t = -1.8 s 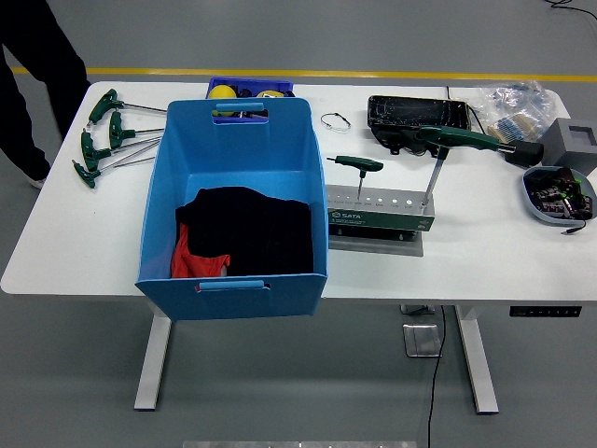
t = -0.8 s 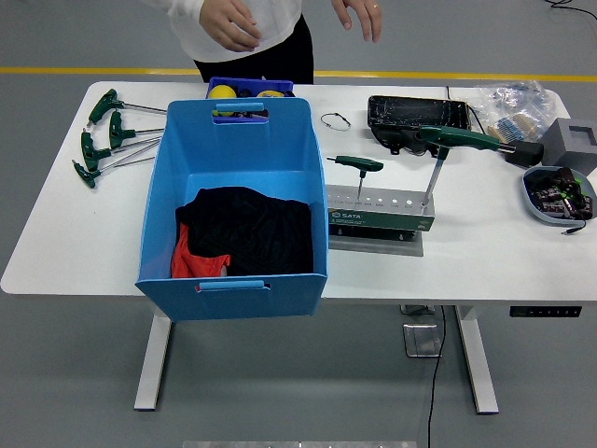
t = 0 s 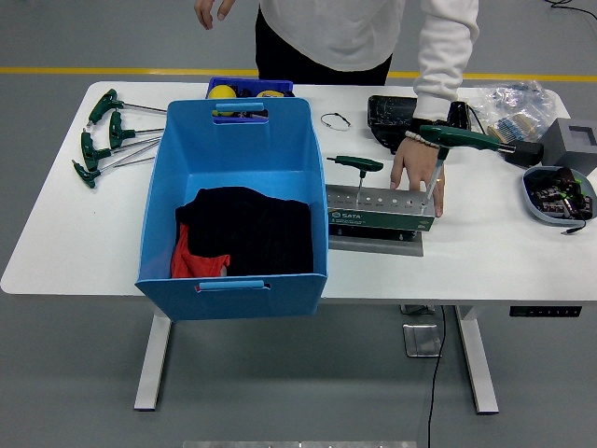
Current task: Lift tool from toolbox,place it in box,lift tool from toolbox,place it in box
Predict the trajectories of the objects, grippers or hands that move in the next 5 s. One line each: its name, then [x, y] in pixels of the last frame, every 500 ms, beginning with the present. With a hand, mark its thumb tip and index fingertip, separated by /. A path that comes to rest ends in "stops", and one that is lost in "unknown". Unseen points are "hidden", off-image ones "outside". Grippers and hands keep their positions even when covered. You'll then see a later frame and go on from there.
large green T-handle hex key: [451, 157] [451, 156] [451, 156] [451, 156] [451, 156] [451, 156] [451, 156] [451, 155] [452, 154] [452, 145] [455, 131]
right robot hand: outside outside [535, 146]/[549, 93] [448, 164]/[456, 97] [435, 168]/[441, 112] [435, 174]/[447, 131] [434, 175]/[452, 135] [432, 173]/[452, 135] [431, 165]/[454, 132] [430, 149]/[457, 121] [432, 129]/[468, 105]
human hand on the left: [221, 18]/[210, 27] [236, 15]/[227, 21] [245, 14]/[238, 18] [245, 13]/[239, 17] [243, 11]/[238, 15] [243, 10]/[238, 14] [244, 10]/[239, 15] [245, 11]/[240, 15] stops

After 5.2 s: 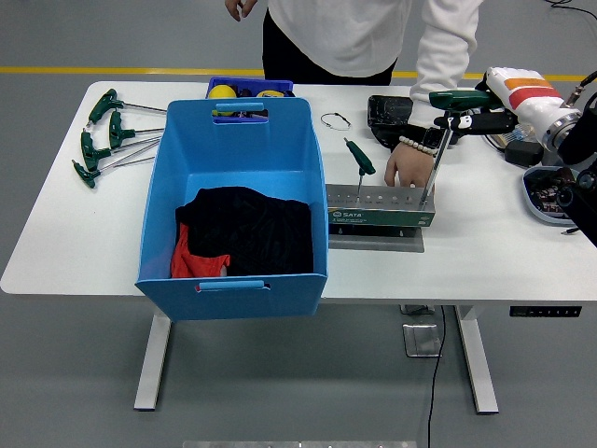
large green T-handle hex key: [457, 125] [456, 125] [454, 125] [456, 123] [458, 121] [460, 119] [461, 119] [460, 119] [461, 118] [463, 113] [465, 111]
right robot hand: [435, 121]/[474, 99] [433, 121]/[472, 98] [431, 121]/[470, 97] [433, 119]/[472, 96] [436, 118]/[475, 94] [437, 118]/[477, 93] [437, 118]/[477, 92] [437, 118]/[477, 93] [438, 118]/[478, 92] [441, 111]/[481, 86] [443, 109]/[484, 84]
human hand on the right: [390, 186]/[405, 198] [391, 186]/[406, 198] [389, 186]/[404, 198] [389, 186]/[404, 198] [389, 186]/[404, 198] [389, 186]/[404, 198] [388, 186]/[404, 198] [390, 186]/[404, 198] [389, 185]/[404, 198] [388, 185]/[403, 197] [377, 177]/[393, 191]

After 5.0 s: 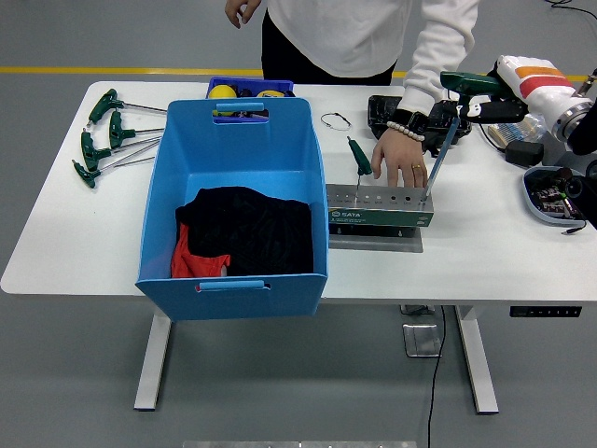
large green T-handle hex key: [465, 111] [467, 109] [471, 97] [473, 83] [472, 64] [467, 42] [453, 13] [387, 5] [283, 17] [212, 117] [206, 166]
right robot hand: [443, 109]/[484, 84] [445, 106]/[487, 81] [450, 95]/[492, 69] [453, 81]/[495, 54] [451, 63]/[494, 35] [449, 38]/[491, 13] [439, 4]/[481, 0] outside [266, 1]/[300, 0] [186, 123]/[218, 62] [182, 173]/[209, 115]
human hand on the right: [377, 177]/[393, 191] [367, 180]/[378, 194] [366, 180]/[377, 194] [360, 179]/[373, 194] [349, 180]/[359, 193] [347, 184]/[356, 197] [344, 184]/[354, 197] [340, 183]/[353, 197] stops

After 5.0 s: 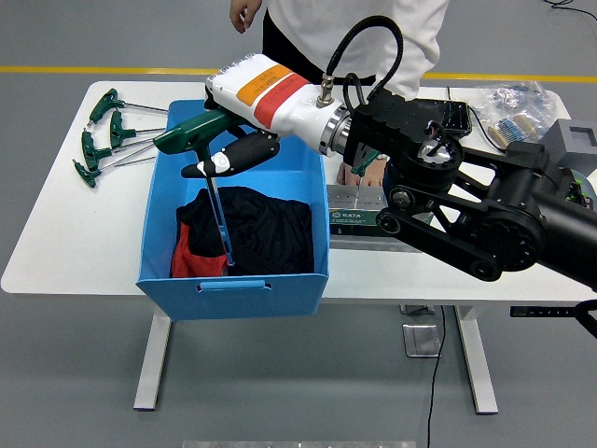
large green T-handle hex key: [206, 166] [213, 205] [218, 247] [220, 263] stops
right robot hand: [182, 173]/[209, 115] [189, 190]/[209, 136] [191, 181]/[200, 129] [206, 153]/[209, 97] [240, 131]/[244, 75] [297, 99]/[305, 48] [379, 68]/[392, 26] [462, 44]/[479, 12] [542, 40]/[562, 20] outside outside
human hand on the left: [247, 26]/[243, 33] [220, 62]/[208, 67] [212, 85]/[193, 81] [209, 94]/[187, 87] stops

